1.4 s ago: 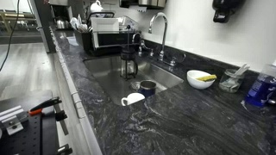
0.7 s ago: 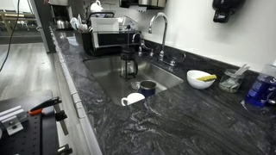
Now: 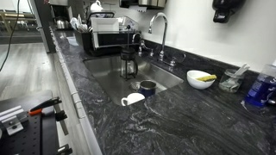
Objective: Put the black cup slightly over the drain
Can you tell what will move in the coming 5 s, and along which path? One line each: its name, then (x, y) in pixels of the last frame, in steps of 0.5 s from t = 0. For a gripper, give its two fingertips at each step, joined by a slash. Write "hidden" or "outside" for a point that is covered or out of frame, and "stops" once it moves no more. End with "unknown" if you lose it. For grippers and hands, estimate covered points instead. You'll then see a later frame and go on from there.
gripper: outside outside (114, 13)/(100, 17) (129, 41)/(113, 34) (133, 43)/(117, 37) (151, 50)/(135, 43) (161, 58)/(145, 49) (139, 65)/(124, 54) (137, 76)/(119, 67) (145, 77)/(128, 71) (145, 78)/(128, 72)

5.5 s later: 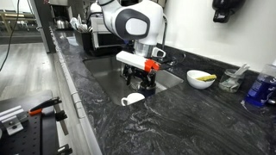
dark cup: (147, 89) (147, 89) (147, 89) (147, 89) (147, 89) (148, 88) (149, 87) (149, 84) (148, 80) (146, 80) (145, 80)
gripper: (144, 91)/(129, 85) (149, 91)/(134, 86) (149, 95)/(135, 89) (146, 95)/(138, 91) (141, 93)/(139, 92) (141, 92)/(138, 91) (141, 89)/(139, 88) (147, 86)/(145, 85) (145, 82)/(143, 81) (144, 81)/(140, 79) (149, 82)/(139, 78)

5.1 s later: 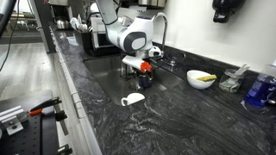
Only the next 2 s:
gripper: (149, 81)/(138, 76) (149, 77)/(137, 72) (147, 72)/(134, 67) (141, 68)/(127, 63) (141, 60)/(125, 56)

